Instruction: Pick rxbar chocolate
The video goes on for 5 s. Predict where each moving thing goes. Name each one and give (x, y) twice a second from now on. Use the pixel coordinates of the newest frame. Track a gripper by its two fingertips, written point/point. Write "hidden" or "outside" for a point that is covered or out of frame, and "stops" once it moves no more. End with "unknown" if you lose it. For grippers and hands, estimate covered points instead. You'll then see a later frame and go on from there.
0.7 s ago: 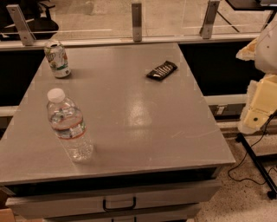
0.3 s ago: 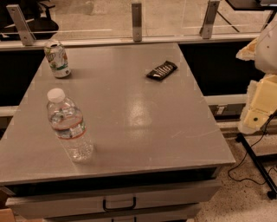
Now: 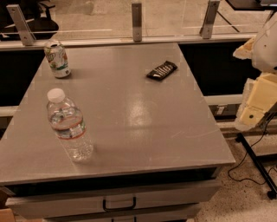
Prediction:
black rxbar chocolate bar: (162, 71) (162, 71) (162, 71) (162, 71) (162, 71) (162, 71) (162, 70) (161, 70) (159, 69) (158, 70) (155, 68)
robot gripper: (241, 127)/(235, 54) (205, 108)/(206, 47) (188, 99)/(193, 45) (179, 95)/(188, 45) (170, 91)/(184, 46) (161, 82)/(179, 45) (156, 80)/(175, 51) (154, 78)/(170, 59) (154, 75)/(164, 63) (153, 74)/(161, 65) (151, 72)/(159, 62)

